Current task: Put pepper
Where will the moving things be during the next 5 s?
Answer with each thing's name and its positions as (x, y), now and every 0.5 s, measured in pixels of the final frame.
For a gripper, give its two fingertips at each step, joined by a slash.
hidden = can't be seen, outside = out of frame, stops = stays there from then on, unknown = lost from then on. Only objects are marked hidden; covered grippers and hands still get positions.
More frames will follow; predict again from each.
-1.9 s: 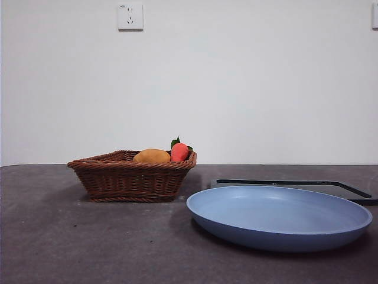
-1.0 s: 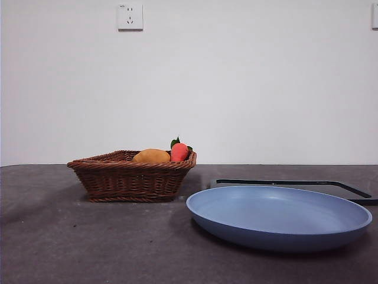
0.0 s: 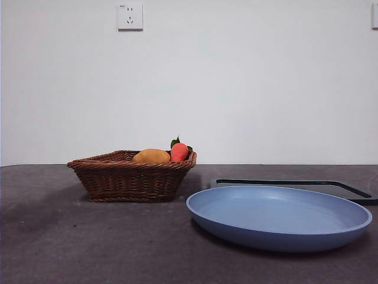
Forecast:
blue plate: (279, 218) (279, 218) (279, 218) (278, 218) (281, 183) (299, 103) (312, 62) (313, 60) (315, 63) (299, 106) (267, 138)
green pepper: hidden hidden hidden hidden hidden hidden hidden hidden (136, 158) (144, 98) (224, 64)
left gripper: outside outside outside outside outside (80, 81)/(108, 66) (123, 150)/(150, 146) (123, 179)/(153, 177) (128, 168)/(150, 169) (135, 96)/(157, 104) (207, 63)/(241, 70)
right gripper: outside outside outside (324, 201)/(346, 209) (337, 175)/(344, 178) (348, 123)/(355, 126) outside outside outside (350, 117)/(357, 120) (323, 139)/(329, 142)

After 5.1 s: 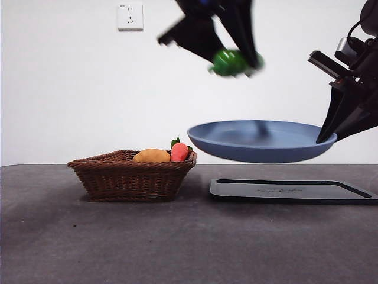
blue plate: (262, 141) (263, 144) (266, 147) (283, 144) (276, 180) stops
green pepper: (237, 63) (250, 134) (254, 139) (274, 140) (268, 176) stops
left gripper: (220, 62)/(255, 69) (236, 134)/(264, 142) (239, 86)/(265, 77) outside outside outside outside outside outside outside outside
right gripper: (318, 143)/(324, 146) (321, 143)/(327, 147) (326, 144)/(332, 151) (334, 141)/(338, 147) (324, 182)/(328, 187) (322, 150)/(338, 157) (338, 24)/(355, 35) outside outside outside outside

